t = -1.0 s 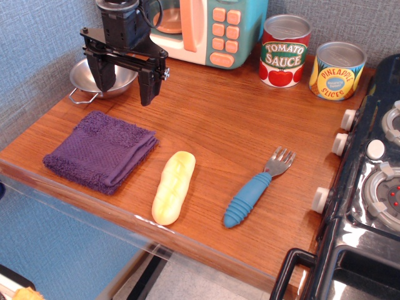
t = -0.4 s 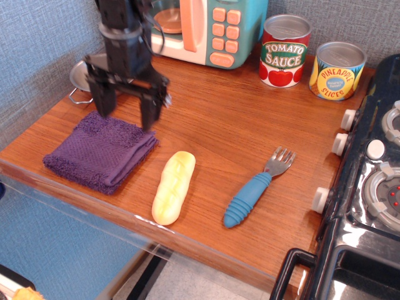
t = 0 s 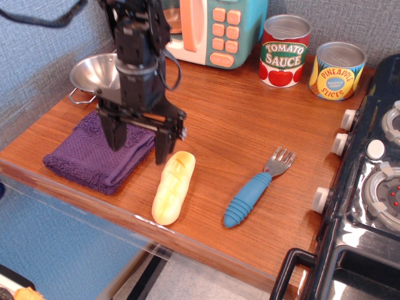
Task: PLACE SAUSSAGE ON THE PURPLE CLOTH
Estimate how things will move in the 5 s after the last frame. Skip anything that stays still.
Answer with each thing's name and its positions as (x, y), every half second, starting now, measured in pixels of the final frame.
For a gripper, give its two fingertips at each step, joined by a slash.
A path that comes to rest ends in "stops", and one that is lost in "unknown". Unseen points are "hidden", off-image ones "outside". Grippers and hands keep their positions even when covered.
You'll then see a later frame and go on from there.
pale yellow toy sausage: (173, 187) (173, 187) (173, 187) (171, 180) (168, 154) (134, 114) (98, 110) (100, 132) (104, 131) stops
black robot gripper: (117, 149)/(161, 163) (131, 176)/(178, 190) (143, 198)/(187, 211) (148, 188)/(185, 199) (149, 159)/(182, 170) (117, 119)/(148, 127) (82, 114)/(112, 124) (73, 127)/(106, 137) (71, 129)/(109, 141) (94, 117)/(133, 131) (111, 116)/(150, 131)

